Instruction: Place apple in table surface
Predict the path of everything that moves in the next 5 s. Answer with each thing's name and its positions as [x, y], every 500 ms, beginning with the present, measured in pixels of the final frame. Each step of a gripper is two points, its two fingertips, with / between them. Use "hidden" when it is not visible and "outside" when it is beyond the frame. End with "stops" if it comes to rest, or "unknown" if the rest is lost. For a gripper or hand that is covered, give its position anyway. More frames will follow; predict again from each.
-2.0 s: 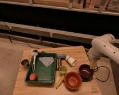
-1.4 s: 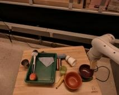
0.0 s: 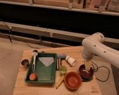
robot's right gripper: [87, 69]/[82, 53] [87, 71]/[80, 54] [88, 70]/[80, 54] [84, 69]/[74, 54] [82, 68]/[72, 53] [79, 67]/[68, 53] [75, 66]/[64, 52] [68, 65]/[56, 53] [66, 64]/[54, 53] [62, 64]/[49, 54] [61, 64]/[48, 55]

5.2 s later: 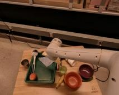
red-orange apple: [33, 77] [33, 77] [33, 77] [33, 77] [33, 77] [33, 77] [33, 77] [33, 77] [33, 77] [33, 77] [34, 80]
robot's right gripper: [60, 64]/[46, 56] [58, 64]/[44, 57] [54, 65]/[40, 58] [52, 66]/[38, 59] [51, 67]/[37, 60] [49, 69]/[35, 62] [47, 71]/[33, 65] [47, 72]/[33, 66] [47, 72]/[33, 67] [46, 73]/[33, 68] [41, 73]/[29, 69]

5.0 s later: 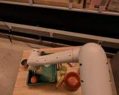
robot's right gripper: [41, 73]/[29, 69] [41, 73]/[28, 70] [41, 73]/[28, 71] [40, 77]/[27, 74] [40, 79]/[27, 75] [40, 82]/[27, 78] [41, 86]/[27, 82] [47, 86]/[34, 81] [48, 79]/[34, 78] [48, 77]/[34, 78] [48, 78]/[34, 78]

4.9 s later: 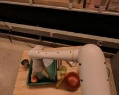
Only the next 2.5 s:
robot's right gripper: [48, 78]/[34, 78] [48, 77]/[34, 78] [46, 77]/[33, 78] [45, 77]/[32, 78] [44, 78]/[30, 79] [44, 79]/[30, 79]

